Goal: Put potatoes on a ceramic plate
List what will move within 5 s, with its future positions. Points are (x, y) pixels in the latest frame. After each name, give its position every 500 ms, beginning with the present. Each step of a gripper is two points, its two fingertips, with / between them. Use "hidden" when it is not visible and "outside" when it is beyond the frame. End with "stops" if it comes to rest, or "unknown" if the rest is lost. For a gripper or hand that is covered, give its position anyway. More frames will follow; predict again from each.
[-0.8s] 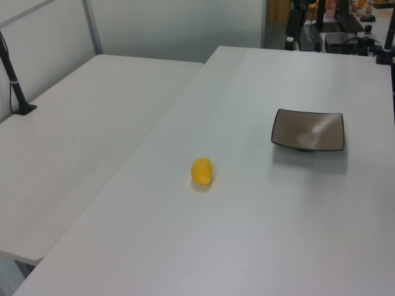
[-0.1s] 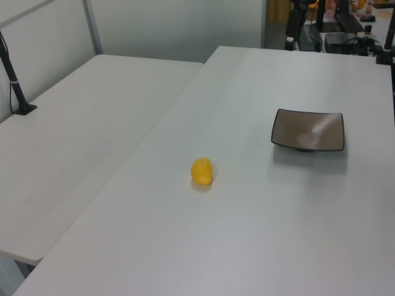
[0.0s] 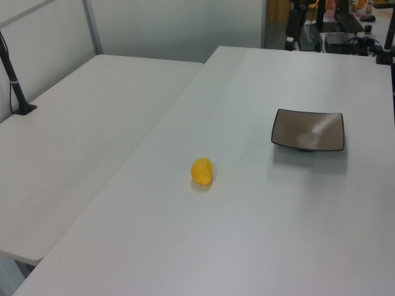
yellow potato: (202, 171) (202, 171) (202, 171) (202, 171) (202, 171) (202, 171) (202, 171) (205, 170) (206, 167) (211, 137) (235, 97)
gripper: (295, 42)/(288, 51) (297, 43)/(284, 50) (279, 52)/(257, 56) (259, 74)/(233, 79) (239, 104)/(211, 106) (225, 138)/(197, 141) (217, 157)/(190, 159) (219, 168)/(193, 173) (213, 170)/(196, 174) (212, 142)/(194, 145) (239, 96)/(222, 100)

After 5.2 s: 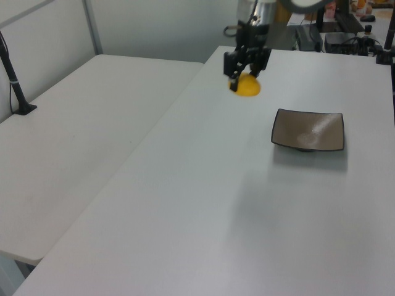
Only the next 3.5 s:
yellow potato: (245, 84) (289, 62) (312, 82) (313, 107) (311, 121) (310, 128) stops
gripper: (251, 86)/(235, 90) (292, 61)/(284, 67) (317, 80)/(315, 88) (311, 108)/(309, 118) (308, 125)/(306, 136) (304, 116)/(299, 131) (296, 66)/(289, 79) (312, 33)/(302, 43)

